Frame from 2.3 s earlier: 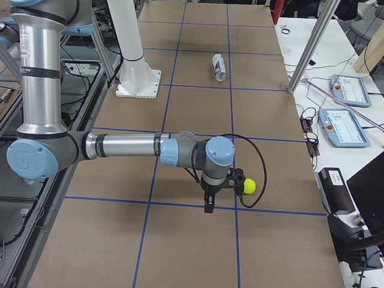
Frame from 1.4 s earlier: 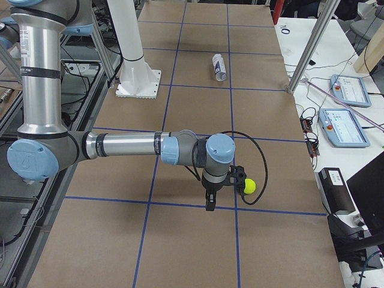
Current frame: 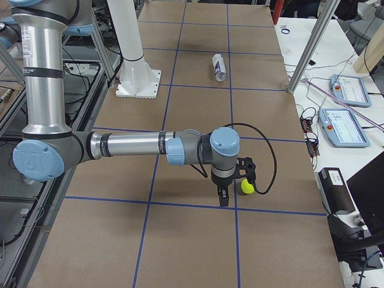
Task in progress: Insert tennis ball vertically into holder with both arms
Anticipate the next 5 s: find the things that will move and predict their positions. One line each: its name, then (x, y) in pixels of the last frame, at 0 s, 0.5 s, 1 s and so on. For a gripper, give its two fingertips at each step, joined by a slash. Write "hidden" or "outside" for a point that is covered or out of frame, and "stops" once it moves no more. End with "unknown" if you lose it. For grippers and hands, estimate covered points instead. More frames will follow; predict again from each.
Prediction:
robot's left gripper: outside outside/(235, 3) (249, 15)/(238, 18) (245, 33)/(233, 34) (236, 54)/(223, 56) (230, 63)/(217, 65) (229, 68)/(216, 70) (228, 71)/(216, 74) (225, 75)/(213, 77) stops

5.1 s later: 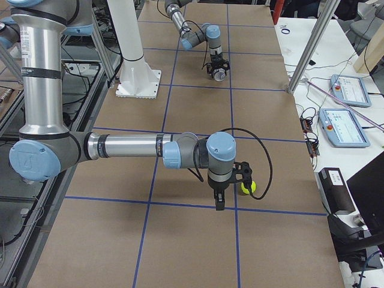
clear tennis ball can: (218, 68) (219, 68) (219, 68) (219, 65) (218, 60) (218, 57) (220, 62) (221, 66) (222, 68) stops
robot's left gripper: (225, 76)/(213, 78) (225, 77)/(214, 79) (225, 77)/(215, 79) (228, 69)/(218, 72) (229, 61)/(217, 65) (228, 53)/(216, 56) (230, 53)/(218, 55) (229, 57)/(217, 59) (232, 58)/(221, 61) (231, 60)/(221, 64) (227, 63)/(217, 67)

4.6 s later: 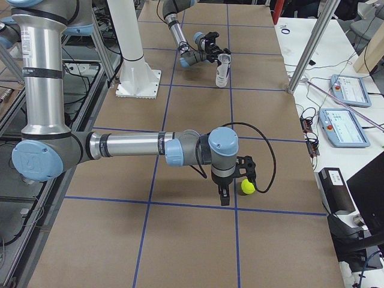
robot's right gripper: (221, 181)/(224, 202) (221, 181)/(224, 202) (221, 181)/(224, 202) (221, 181)/(224, 202) (221, 181)/(224, 202) (221, 180)/(224, 202) (221, 180)/(224, 202) (221, 181)/(224, 202) (225, 173)/(227, 194) (232, 149)/(231, 167) (231, 138)/(229, 154)

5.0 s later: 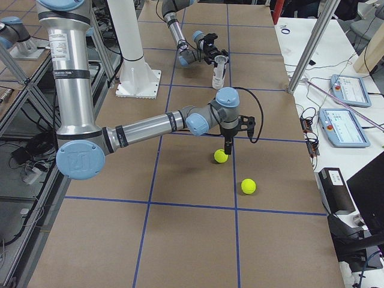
yellow tennis ball: (221, 156) (221, 156) (221, 156) (221, 156) (223, 146) (227, 130) (232, 114) (233, 93) (229, 66) (226, 52) (223, 52)
robot's right gripper: (231, 138)/(229, 154) (227, 140)/(227, 155) (224, 144)/(224, 158) (221, 147)/(222, 162) (221, 150)/(221, 164) (221, 149)/(222, 158) (228, 121)/(228, 132) (235, 83)/(232, 92) (231, 54)/(227, 63) (228, 47)/(224, 55) (224, 49)/(220, 56)

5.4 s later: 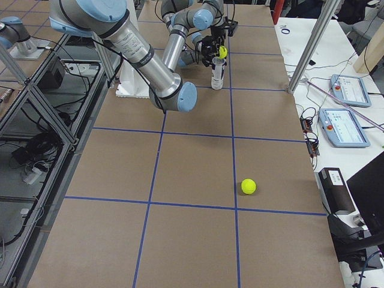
yellow tennis ball: (221, 52) (218, 68) (216, 83) stops
robot's right gripper: (222, 50)/(218, 57) (221, 50)/(217, 58) (221, 48)/(216, 58) (225, 51)/(220, 61) (242, 69)/(240, 80) (254, 103)/(257, 116) (262, 144)/(267, 160) (256, 170)/(262, 187) (250, 177)/(255, 194) (249, 175)/(254, 192) (246, 176)/(251, 192)

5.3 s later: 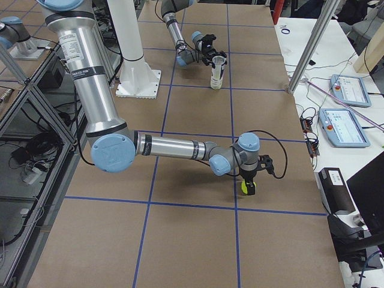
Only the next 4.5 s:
yellow tennis ball: (248, 187) (253, 173) (257, 160) (251, 125) (241, 82) (232, 56) (225, 51) (220, 48) (219, 51) (218, 53)
robot's right gripper: (245, 179)/(250, 194) (246, 182)/(250, 193) (253, 161)/(256, 172) (255, 121)/(255, 132) (243, 72)/(240, 83) (229, 43)/(226, 55) (224, 42)/(221, 53) (220, 44)/(216, 55) (218, 49)/(214, 59) (219, 50)/(215, 59)

